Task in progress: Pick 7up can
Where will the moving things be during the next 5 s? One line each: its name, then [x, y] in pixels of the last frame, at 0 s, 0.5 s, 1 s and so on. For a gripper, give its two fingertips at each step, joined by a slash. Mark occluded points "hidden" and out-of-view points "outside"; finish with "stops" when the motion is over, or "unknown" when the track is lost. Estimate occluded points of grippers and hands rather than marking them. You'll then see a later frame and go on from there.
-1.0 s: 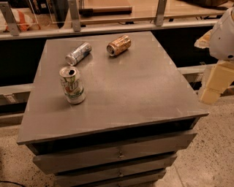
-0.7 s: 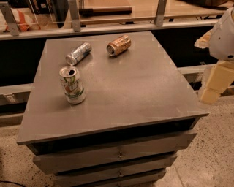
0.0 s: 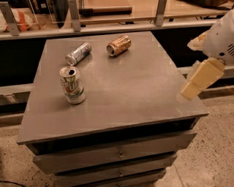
robot gripper: [181, 99]/[189, 45] [166, 98]/[177, 47] [152, 98]/[166, 48] [138, 99]/[153, 51] [128, 104]/[136, 57] [113, 103]/[122, 58] [99, 102]/[107, 59] [86, 102]/[95, 61] [76, 104]/[87, 65] [70, 100]/[79, 66] [64, 92]/[72, 72]

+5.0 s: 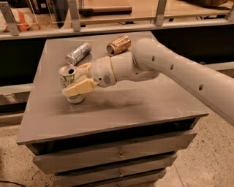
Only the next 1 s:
green and silver 7up can: [72, 84] [75, 76] [78, 59]
robot gripper: [64, 92]/[72, 72] [67, 82]/[74, 65] [68, 64]/[77, 48]

